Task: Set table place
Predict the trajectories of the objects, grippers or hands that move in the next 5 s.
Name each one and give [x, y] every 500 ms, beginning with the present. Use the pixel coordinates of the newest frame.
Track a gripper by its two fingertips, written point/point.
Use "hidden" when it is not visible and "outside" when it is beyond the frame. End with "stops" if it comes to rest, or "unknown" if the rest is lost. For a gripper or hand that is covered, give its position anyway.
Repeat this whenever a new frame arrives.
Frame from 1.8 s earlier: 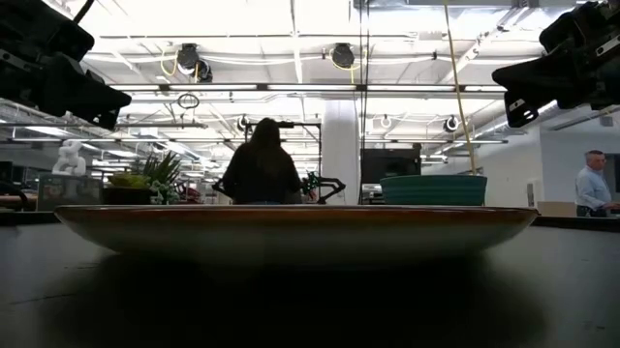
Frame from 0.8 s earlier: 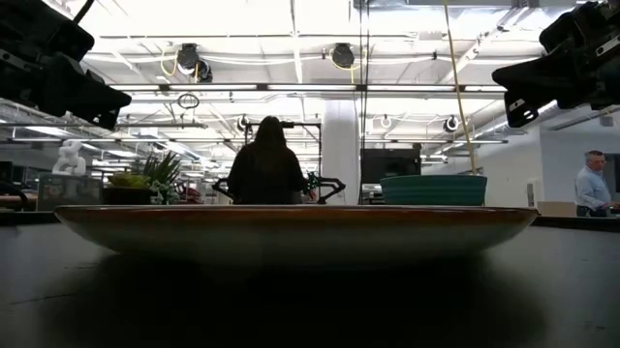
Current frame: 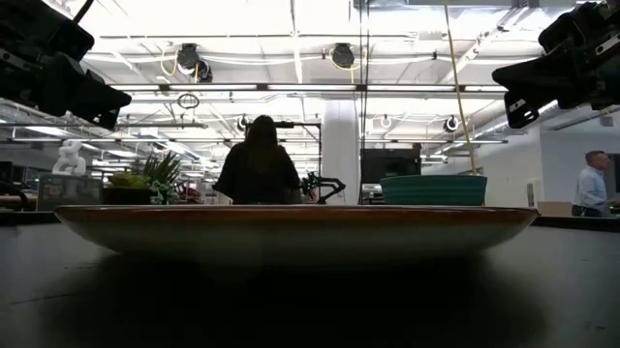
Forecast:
left gripper: [131, 99]/[112, 129] [131, 98]/[112, 128] [133, 91]/[114, 124] [134, 87]/[115, 122] stops
right gripper: [493, 75]/[511, 128] [493, 75]/[511, 128] [493, 75]/[511, 126] [492, 73]/[511, 125] [482, 72]/[496, 115] [458, 78]/[460, 95] [453, 114]/[450, 121] [461, 153]/[449, 152] [465, 177]/[449, 171] [466, 189]/[450, 183] [467, 201]/[450, 195]

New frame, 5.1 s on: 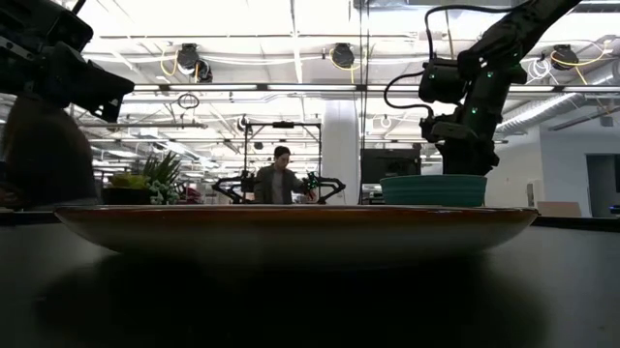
teal ribbed bowl: [433, 206] [433, 206] [433, 206] [443, 205] [451, 201] [438, 158] [433, 131] [431, 121] [402, 112] [389, 101] [374, 69]
right gripper: [467, 204]/[450, 197] [465, 203]/[456, 199] [464, 202]/[459, 200] [463, 201]/[459, 199] [463, 196]/[459, 195] [450, 153]/[446, 154] [444, 124]/[442, 127] [440, 109]/[437, 112] [408, 96]/[406, 100] [394, 82]/[392, 87] [382, 44]/[380, 50]

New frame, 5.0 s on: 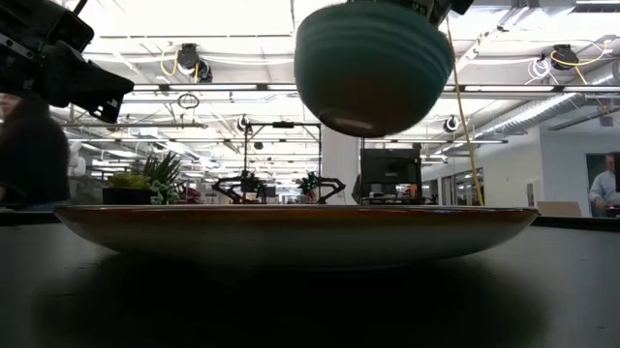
teal ribbed bowl: [374, 69] [366, 104] [340, 94] [338, 90] [333, 84] [317, 71] [320, 105] [324, 126] [327, 137] [325, 149] [322, 162]
right gripper: [382, 44]/[380, 50] [370, 82]/[368, 88] [342, 67]/[341, 73] [341, 63]/[340, 69] [336, 56]/[335, 63] [322, 42]/[321, 49] [323, 81]/[322, 87] [326, 104]/[325, 110] [328, 117]/[327, 122] [326, 130]/[325, 135] [325, 142]/[324, 147]

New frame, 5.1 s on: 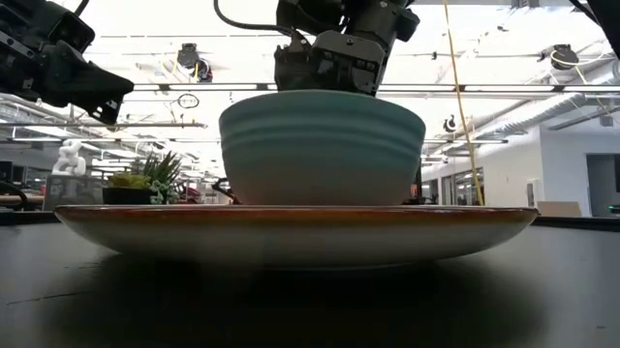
teal ribbed bowl: [322, 164] [327, 163] [331, 163] [334, 165] stops
right gripper: [325, 145]/[324, 150] [329, 143]/[328, 148] [332, 143]/[330, 148] [339, 141]/[332, 151] [346, 137]/[335, 153] [341, 133]/[331, 147] [319, 97]/[312, 102] [361, 19]/[326, 11] outside outside [441, 0]/[453, 26]

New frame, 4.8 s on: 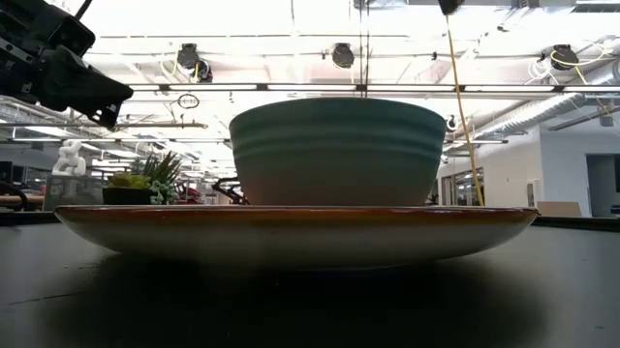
left gripper: [133, 92]/[112, 128] [133, 92]/[112, 127] [133, 92]/[112, 127] [133, 92]/[112, 127] [132, 94]/[112, 127] [135, 82]/[115, 119] [137, 69]/[118, 112] [138, 51]/[121, 102] [146, 43]/[120, 96] [161, 54]/[121, 102] [170, 63]/[122, 107]
right gripper: [436, 0]/[447, 14] [449, 0]/[463, 45] [464, 51]/[480, 95] [479, 45]/[490, 100] [490, 49]/[492, 102] [491, 50]/[492, 102] [491, 51]/[492, 103] [491, 54]/[492, 104] [491, 50]/[492, 102] stops

